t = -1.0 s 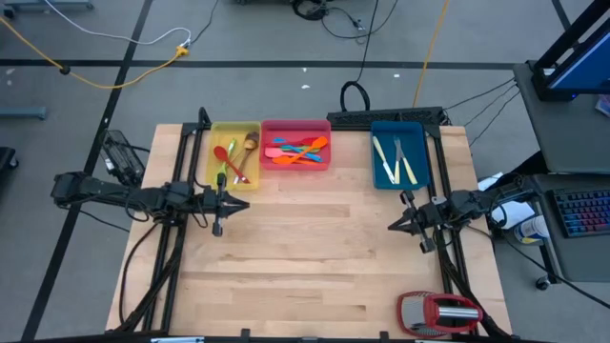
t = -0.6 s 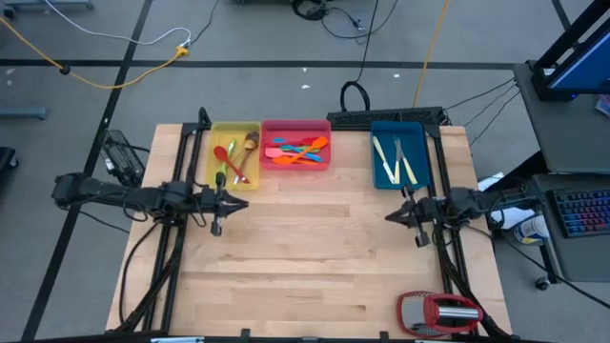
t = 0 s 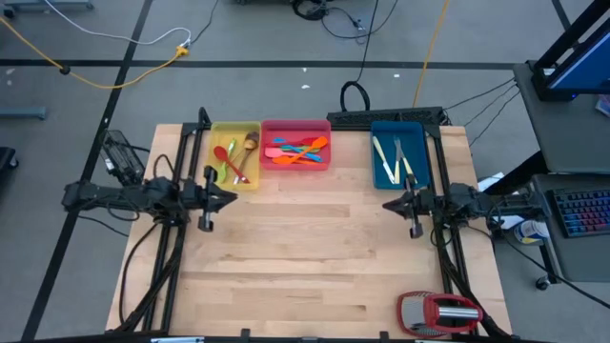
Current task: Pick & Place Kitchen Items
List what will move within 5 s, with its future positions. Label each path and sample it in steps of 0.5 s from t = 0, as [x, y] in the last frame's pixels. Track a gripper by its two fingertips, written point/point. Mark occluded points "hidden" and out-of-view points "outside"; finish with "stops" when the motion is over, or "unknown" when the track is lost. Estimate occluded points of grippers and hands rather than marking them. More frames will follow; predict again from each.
robot's left gripper: [238, 196]/[238, 198] [228, 191]/[228, 193] [225, 189]/[224, 191] [230, 193]/[230, 195] [233, 195]/[232, 197] [236, 198]/[236, 200] stops
robot's right gripper: [383, 208]/[383, 208] [382, 198]/[382, 198] [382, 194]/[382, 194] stops

